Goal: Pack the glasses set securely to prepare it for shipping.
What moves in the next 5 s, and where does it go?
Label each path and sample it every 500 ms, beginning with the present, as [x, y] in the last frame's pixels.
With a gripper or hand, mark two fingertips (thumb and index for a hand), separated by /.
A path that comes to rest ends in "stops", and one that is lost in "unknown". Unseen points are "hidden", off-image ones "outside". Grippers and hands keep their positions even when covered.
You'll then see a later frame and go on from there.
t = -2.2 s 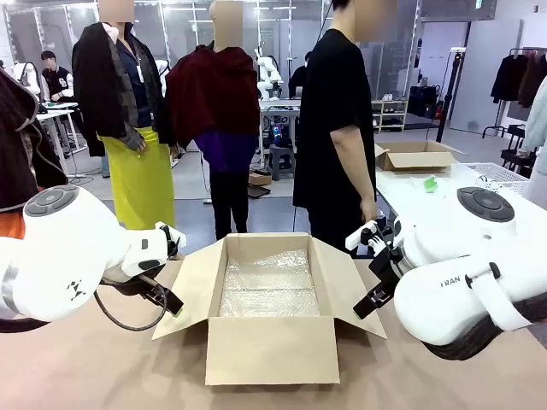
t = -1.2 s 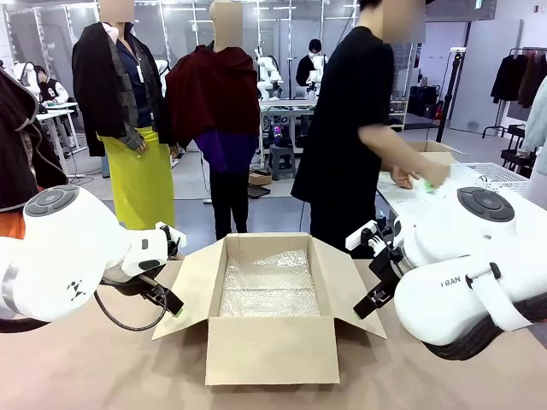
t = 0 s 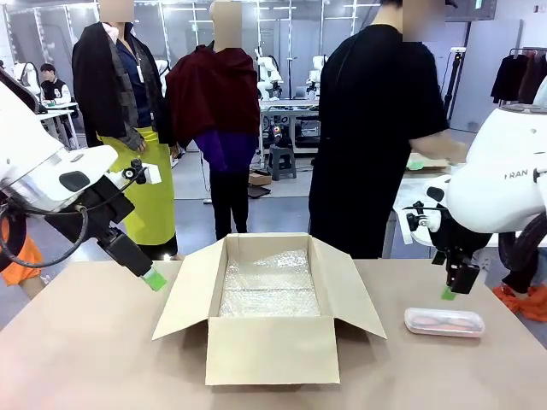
pink glasses case: [444, 323] [444, 323] [444, 323] [444, 323] [444, 323] [444, 322] [444, 312] [445, 290] [410, 260] [340, 248] [294, 259]
green glasses case: [416, 163] [409, 158] [403, 153] [404, 147] [408, 138] [414, 143] [411, 150] [401, 153] hidden hidden hidden
hand on the left: [462, 161]/[468, 162] [431, 154]/[437, 156] [407, 147]/[412, 150] [409, 140]/[414, 147] [413, 137]/[420, 147] [419, 141]/[422, 152] [412, 145]/[416, 155] [400, 148]/[404, 157] outside outside outside
hand on the right: outside outside [391, 142]/[396, 149] [393, 136]/[401, 141] [400, 133]/[410, 133] [406, 137]/[417, 137] [404, 142]/[415, 143] [397, 143]/[406, 146] outside [402, 166]/[412, 164] outside
robot's left gripper: [160, 287]/[144, 270] [157, 283]/[142, 264] [151, 268]/[143, 242] stops
robot's right gripper: [437, 265]/[445, 296] [433, 269]/[441, 299] [434, 286]/[442, 316] [435, 295]/[447, 324] [435, 306]/[445, 334] [435, 315]/[442, 337] [434, 315]/[441, 333] [437, 290]/[444, 307] [411, 260]/[418, 275] [330, 246]/[334, 261] [285, 256]/[288, 271]

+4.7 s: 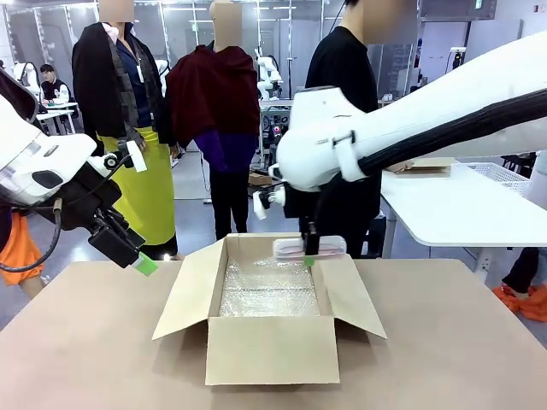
pink glasses case: [309, 248] [284, 267] [271, 276] [269, 279] stops
green glasses case: hidden hidden hidden hidden hidden hidden hidden hidden [400, 184] hidden [402, 196]
hand on the left: outside outside outside outside outside outside outside outside [392, 176]/[403, 194] [386, 184]/[391, 198] [397, 189]/[405, 201]
hand on the right: [402, 166]/[412, 164] outside outside [407, 148]/[419, 147] [404, 148]/[415, 148] [398, 148]/[410, 149] [393, 148]/[404, 150] [394, 157]/[406, 159] [398, 168]/[411, 170] outside [399, 181]/[410, 187]
robot's right gripper: [306, 248]/[309, 263] [276, 264]/[278, 279] [270, 277]/[272, 291] [265, 269]/[267, 287] [266, 267]/[268, 287] [266, 267]/[268, 287] [266, 267]/[268, 287] [270, 248]/[271, 267] [301, 226]/[294, 245] [388, 240]/[368, 254] [475, 265]/[441, 275]

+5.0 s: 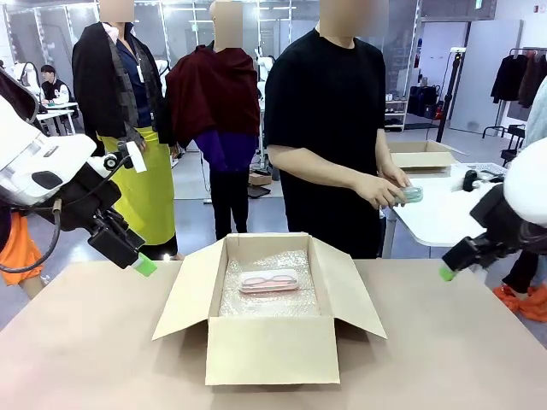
green glasses case: [402, 196] [399, 199] [400, 209] [421, 263] [444, 307] [449, 315] stops
hand on the left: [397, 189]/[405, 201] [394, 193]/[404, 206] [393, 200]/[402, 217] [428, 249]/[424, 271] [447, 291]/[451, 313] [419, 255]/[415, 267] [365, 235]/[359, 244] [374, 225]/[367, 234] [400, 215]/[392, 223] [433, 211]/[426, 220] [462, 209]/[456, 219]
hand on the right: [399, 181]/[410, 187] [397, 184]/[408, 190] [397, 192]/[409, 199] [400, 194]/[405, 202] [399, 189]/[404, 197] [396, 178]/[400, 186] [396, 182]/[401, 190] [389, 183]/[396, 191] [380, 182]/[388, 191] outside outside
robot's right gripper: [475, 265]/[441, 275] [499, 276]/[457, 280] [499, 275]/[457, 280] [498, 275]/[457, 280] [498, 275]/[457, 279] [497, 273]/[456, 279] [492, 277]/[452, 281] [486, 284]/[447, 288] [474, 292]/[437, 295] [465, 302]/[428, 304] [460, 310]/[427, 312]

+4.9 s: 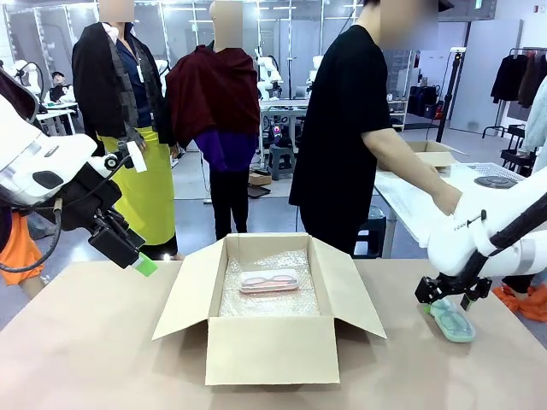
green glasses case: [449, 315] [450, 315] [453, 307] [464, 275] [426, 241] [348, 242] [288, 256] [271, 279] [268, 301] [271, 304] [273, 306]
open cardboard box: [414, 156] [414, 156] [414, 156] [412, 158] hidden hidden [425, 179] [426, 179] hidden hidden hidden
bubble wrap sheet: [423, 186] [423, 186] [423, 186] [430, 189] [466, 183] [482, 171] [481, 159] [468, 149] hidden hidden hidden
hand on the left: [462, 208]/[456, 218] [464, 214]/[459, 222] [456, 215]/[451, 223] [455, 204]/[452, 211] outside outside outside outside [446, 108]/[453, 111] outside outside
robot's right gripper: [462, 309]/[426, 311] [452, 313]/[434, 314] [458, 308]/[434, 309] [474, 266]/[448, 271] [433, 234]/[422, 249] [330, 227]/[335, 245] [280, 249]/[284, 265] [263, 274]/[265, 291] [265, 296]/[266, 313] [269, 293]/[270, 317] [270, 289]/[271, 314]

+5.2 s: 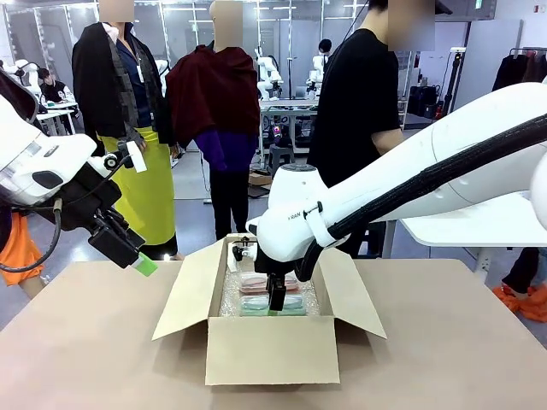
hand on the left: outside outside outside outside outside [423, 177]/[428, 181] [419, 175]/[419, 181] [396, 190]/[392, 198] [371, 223]/[362, 230] [366, 221]/[356, 225] [361, 220]/[350, 224]
hand on the right: outside outside outside outside outside [404, 173]/[409, 180] [402, 172]/[408, 180] [396, 149]/[403, 149] outside outside outside
robot's left gripper: [151, 271]/[142, 246] [151, 271]/[142, 246] [151, 271]/[142, 246] [153, 250]/[137, 238] [153, 236]/[134, 232] [146, 221]/[129, 226] [136, 219]/[121, 228] [129, 231]/[116, 252] [139, 251]/[131, 277] [149, 263]/[139, 290] [148, 263]/[139, 290]
robot's right gripper: [270, 290]/[270, 315] [270, 290]/[270, 315] [271, 283]/[271, 308] [295, 237]/[292, 260] [351, 219]/[341, 239] [447, 222]/[432, 236] [500, 225]/[478, 230] [491, 226]/[470, 233] stops

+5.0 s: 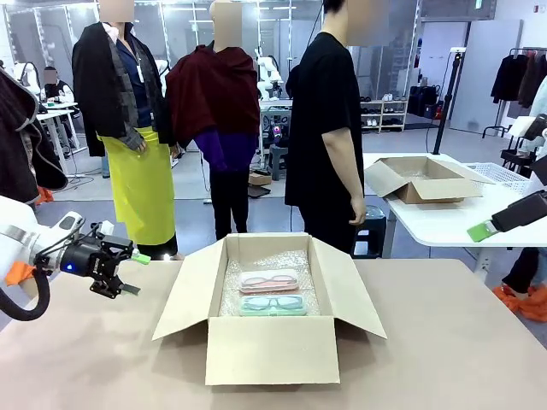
pink glasses case: [268, 281] [268, 281] [268, 281] [268, 281] [268, 281] [268, 281] [267, 281] [266, 281] [250, 285] [213, 283] [176, 283]
green glasses case: [273, 306] [273, 306] [273, 306] [273, 306] [273, 306] [273, 306] [271, 306] [270, 306] [252, 311] [211, 308] [172, 307]
open cardboard box: [270, 303] [270, 303] [270, 303] [270, 303] [269, 303] [268, 302] [266, 302] [265, 302] [244, 307] [201, 305] [158, 305]
robot's left gripper: [148, 263]/[139, 290] [156, 276]/[152, 305] [165, 275]/[166, 305] [176, 278]/[178, 305] [182, 279]/[185, 297] [184, 283]/[185, 286] [184, 284]/[184, 285] [184, 284]/[184, 286] [164, 286]/[165, 287] [117, 280]/[118, 281] [76, 288]/[77, 289]

